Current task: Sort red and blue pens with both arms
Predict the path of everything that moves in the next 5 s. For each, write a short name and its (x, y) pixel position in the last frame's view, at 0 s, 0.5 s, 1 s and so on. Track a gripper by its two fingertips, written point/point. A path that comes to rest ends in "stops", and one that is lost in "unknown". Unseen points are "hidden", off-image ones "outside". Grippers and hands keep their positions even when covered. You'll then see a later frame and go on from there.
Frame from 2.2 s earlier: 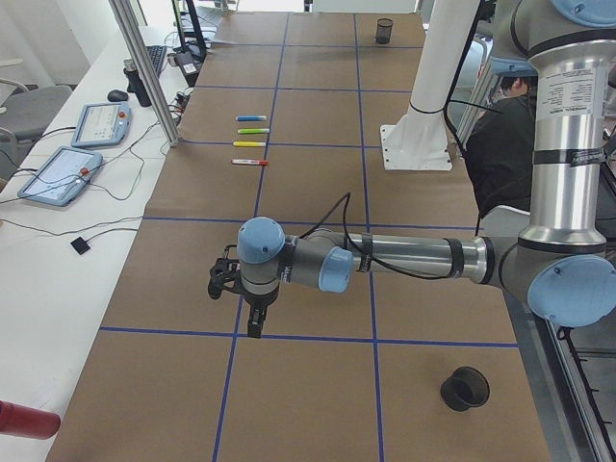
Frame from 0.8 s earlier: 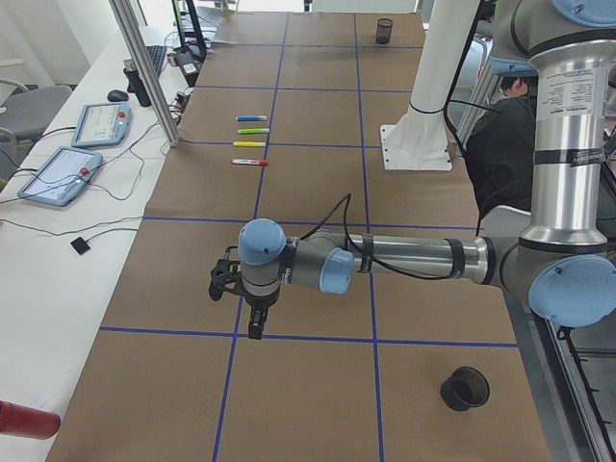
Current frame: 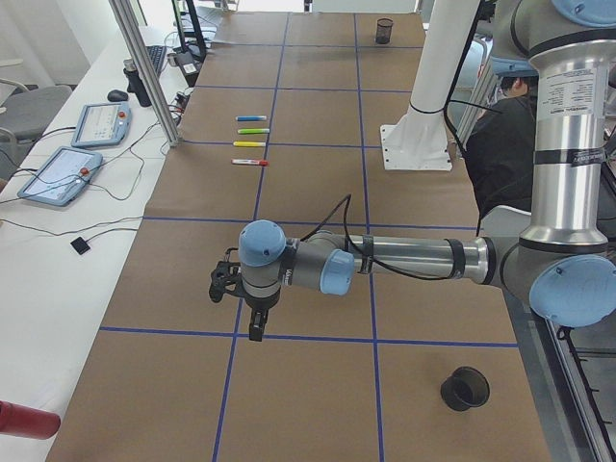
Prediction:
robot's left gripper: (258, 335)/(265, 301) (255, 330)/(263, 296) (232, 304)/(244, 273) (216, 274)/(230, 246) (211, 233)/(224, 209) (218, 194)/(227, 175) (227, 168)/(233, 151) (242, 162)/(246, 146) (250, 162)/(254, 148) (253, 165)/(256, 153) (255, 166)/(258, 156)
robot's right gripper: (308, 15)/(311, 8) (307, 15)/(310, 8) (299, 15)/(301, 8) (292, 22)/(292, 15) (285, 32)/(284, 24) (283, 37)/(282, 29) (271, 46)/(271, 38) (264, 54)/(265, 45) (262, 63)/(264, 53) (262, 67)/(264, 58) (262, 68)/(264, 59)

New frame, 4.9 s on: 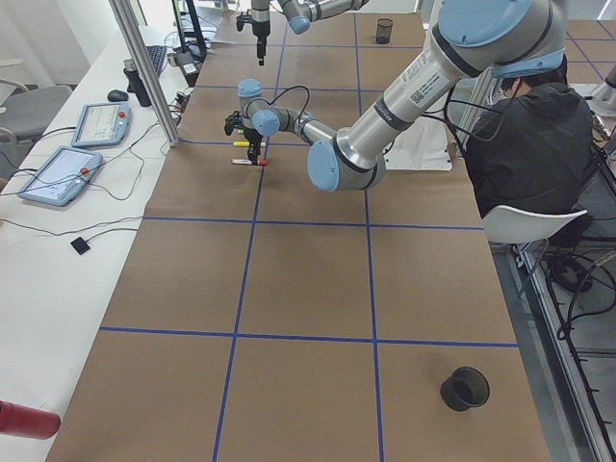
white marker with red cap: (249, 162) (249, 162) (249, 162) (249, 162) (248, 161) (241, 159) (224, 155) (209, 158) (204, 161) stops
robot's left gripper: (254, 166)/(258, 156) (255, 166)/(258, 158) (256, 167)/(258, 159) (257, 168)/(259, 161) (257, 167)/(259, 162) (250, 161)/(251, 159) (233, 158)/(233, 155) (216, 161)/(217, 158) (214, 167)/(214, 163) stops
robot's right gripper: (262, 68)/(264, 59) (261, 68)/(264, 59) (261, 68)/(263, 59) (261, 68)/(263, 59) (261, 68)/(263, 59) (260, 68)/(262, 59) (256, 78)/(259, 68) (251, 95)/(254, 84) (256, 106)/(258, 95) (259, 113)/(260, 101) (258, 116)/(258, 104)

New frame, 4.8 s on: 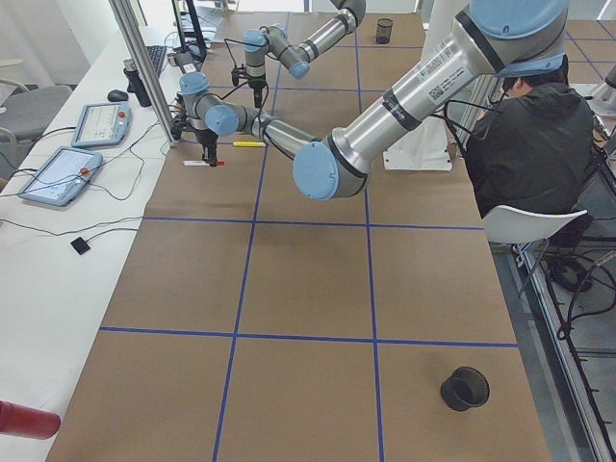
white marker with red cap: (203, 163) (203, 163) (203, 163) (204, 164) (204, 164) (200, 174) (193, 189) (206, 224) (227, 267) (248, 310) (256, 314)
blue marker: hidden hidden hidden hidden hidden hidden (246, 78) (263, 65) (287, 46) (311, 27) (333, 17)
robot's left gripper: (214, 167)/(214, 164) (214, 167)/(214, 164) (214, 167)/(214, 164) (214, 169)/(215, 165) (215, 169)/(215, 166) (215, 170)/(215, 167) (205, 189)/(206, 186) (207, 220)/(208, 217) (237, 268)/(239, 264) (260, 315)/(262, 310) (273, 331)/(275, 326)
robot's right gripper: (258, 116)/(259, 103) (257, 119)/(257, 107) (258, 123)/(258, 112) (259, 124)/(259, 117) (259, 122)/(259, 119) (253, 112)/(253, 110) (254, 89)/(254, 87) (267, 57)/(266, 55) (293, 35)/(292, 33) (321, 27)/(320, 25) (345, 18)/(344, 17)

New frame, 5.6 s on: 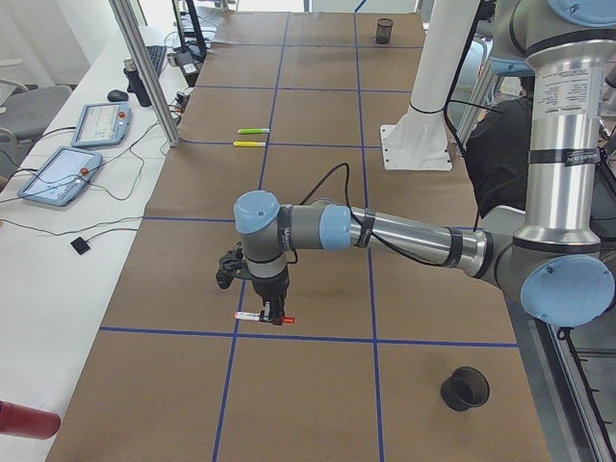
white marker with red cap: (265, 318) (265, 311) (265, 306) (265, 304) (265, 302) (265, 301) (266, 299) (297, 322) (341, 355) (393, 373) (451, 377)
blue marker: (360, 5) (373, 5) (383, 7) (386, 10) (386, 15) (385, 22) (384, 30) stops
robot's left gripper: (278, 324)/(280, 318) (280, 318)/(282, 313) (279, 314)/(281, 308) (278, 311)/(280, 306) (277, 309)/(279, 303) (277, 306)/(279, 301) (277, 305)/(279, 300) (293, 317)/(294, 312) (343, 353)/(343, 347) (419, 382)/(417, 375) (473, 384)/(469, 377)
robot's right gripper: (371, 3)/(371, 1) (385, 2)/(385, 1) (391, 7)/(392, 6) (392, 10)/(393, 9) (395, 11)/(396, 10) (393, 15)/(395, 13) (387, 17)/(391, 13) (369, 14)/(374, 6) (350, 10)/(355, 1) (334, 8)/outside (318, 7)/outside

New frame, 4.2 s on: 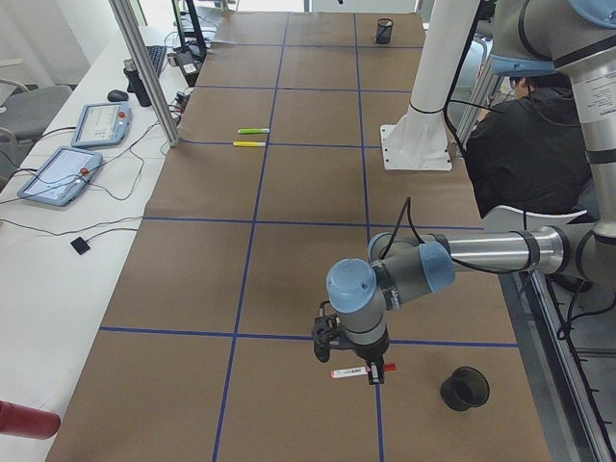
white marker with red cap: (363, 371) (421, 375) (475, 379) hidden hidden hidden hidden hidden hidden (458, 390) (458, 390)
robot's left gripper: (377, 372)/(377, 366) (450, 383)/(447, 376) (489, 377)/(484, 370) (505, 374)/(500, 367) (509, 374)/(503, 368) (488, 370)/(482, 365) (484, 372)/(478, 366) (489, 376)/(477, 365) (480, 390)/(450, 358) (395, 397)/(379, 354) (315, 388)/(312, 343)
robot's right gripper: (343, 9)/outside (325, 7)/outside (315, 7)/outside (314, 7)/outside (314, 7)/outside (315, 7)/outside (315, 7)/outside (316, 7)/outside (314, 6)/outside (310, 5)/outside (307, 6)/outside

